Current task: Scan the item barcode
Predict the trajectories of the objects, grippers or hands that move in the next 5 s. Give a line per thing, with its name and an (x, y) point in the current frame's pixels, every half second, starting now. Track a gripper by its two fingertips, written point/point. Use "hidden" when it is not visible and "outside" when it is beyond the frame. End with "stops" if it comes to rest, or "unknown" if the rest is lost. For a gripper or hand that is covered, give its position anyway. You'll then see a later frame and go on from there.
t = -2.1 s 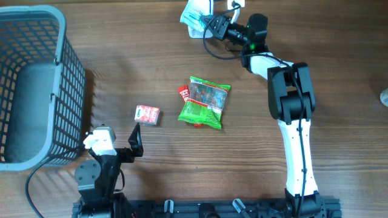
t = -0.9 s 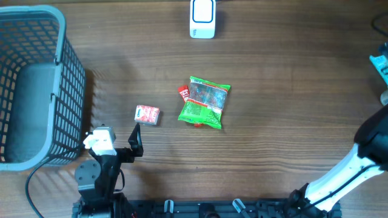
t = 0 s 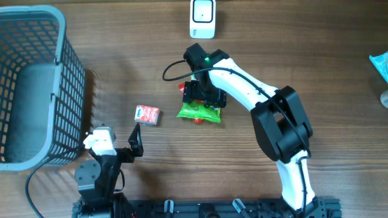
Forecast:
green candy bag: (202, 100) (178, 80) (156, 67) (152, 66) (177, 70) (220, 79) (220, 84) (213, 85) (217, 94) (227, 113) (226, 112)
red coffee stick sachet: (190, 104) (192, 105) (193, 105) (193, 105) (193, 105) (193, 105) (191, 107) (187, 109) stops
robot's right gripper: (190, 102)/(215, 106) (190, 93)/(190, 93) (141, 83)/(141, 82) (118, 86)/(118, 85) (205, 72)/(207, 73) (209, 62)/(210, 62) (188, 101)/(189, 101) (199, 76)/(225, 87) (212, 122)/(213, 122) (219, 95)/(229, 99) (193, 97)/(207, 100)

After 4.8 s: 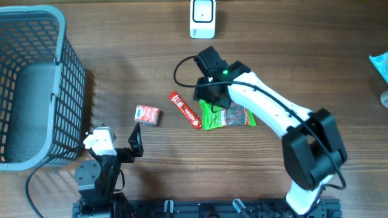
green candy bag: (227, 113) (226, 111) (227, 110) (226, 108) (226, 108) (226, 107) (227, 103) (233, 95) (233, 125) (226, 126) (218, 127)
robot's right gripper: (198, 95)/(215, 99) (214, 126)/(229, 128) (218, 101)/(245, 120) (240, 102)/(254, 123) (226, 112)/(234, 138) (223, 107)/(230, 133) (232, 85)/(234, 110) (256, 108)/(256, 108) (242, 115)/(243, 115) (227, 123)/(249, 129) (221, 110)/(240, 115)

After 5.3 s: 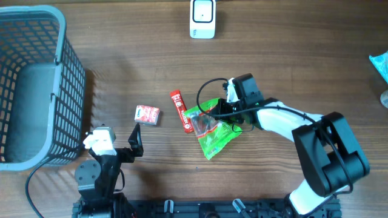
green candy bag: (213, 127) (213, 114) (213, 109) (210, 106) (217, 85) (227, 59) (227, 25) (238, 15) (277, 16) (317, 16) (350, 23)
robot's right gripper: (213, 117)/(213, 117) (207, 90)/(208, 90) (206, 94)/(231, 88) (206, 114)/(230, 105) (212, 107)/(213, 106) (228, 62)/(229, 61) (224, 17)/(225, 17) (235, 11)/(236, 11) (220, 10)/(220, 9) (212, 7)/(211, 6) (362, 46)/(363, 45)

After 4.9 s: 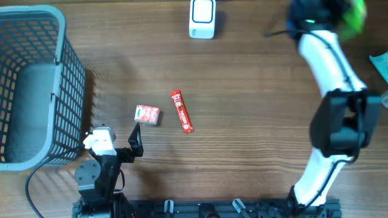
green candy bag: (348, 17) (360, 46) (371, 76) (373, 82) stops
red coffee stick sachet: (182, 111) (182, 111) (182, 111) (182, 111) (177, 113) (170, 109) (163, 97) (135, 67) (118, 48) hidden (181, 29)
robot's right gripper: (353, 11)/(354, 10) (362, 70)/outside (200, 97)/(225, 92) (175, 114)/(199, 101) (184, 116)/(184, 116) (176, 115)/(176, 115) (162, 96)/(162, 97) (136, 69)/(135, 69) outside (162, 28)/(162, 28) (191, 20)/(191, 20)

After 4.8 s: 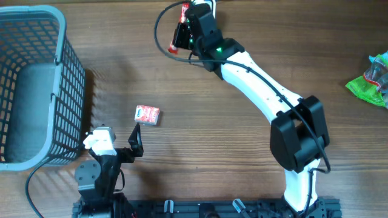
red coffee stick sachet: (179, 28) (184, 29) (267, 50) (342, 69) stops
small pink tissue pack: (147, 115) (147, 115) (147, 115) (147, 115) (147, 115) (147, 115) (155, 127) (170, 98) (209, 111) (217, 119) (215, 124)
robot's right gripper: (179, 31)/(179, 31) (188, 20)/(189, 21) (231, 43)/(231, 43) (352, 53)/(370, 76) (180, 82)/(205, 92) (143, 112)/(161, 120) (161, 128)/(162, 128) (173, 100)/(174, 102) (221, 105)/(220, 106) (215, 107)/(215, 107) (217, 78)/(220, 85)

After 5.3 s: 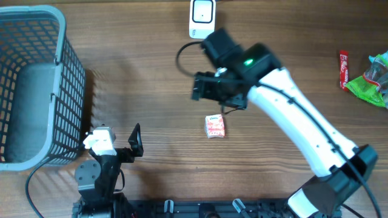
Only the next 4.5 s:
small pink tissue pack: (215, 126) (215, 126) (208, 125) (198, 121) (198, 120) (198, 120) (197, 128) (196, 129) (200, 76) (204, 23)
robot's right gripper: (197, 94)/(228, 101) (196, 124)/(225, 125) (233, 128)/(233, 128) (188, 133)/(194, 134) (192, 115)/(217, 117) (186, 121)/(213, 122) (197, 126)/(211, 127) (182, 130)/(197, 131) (191, 6)/(205, 7) (197, 7)/(209, 7)

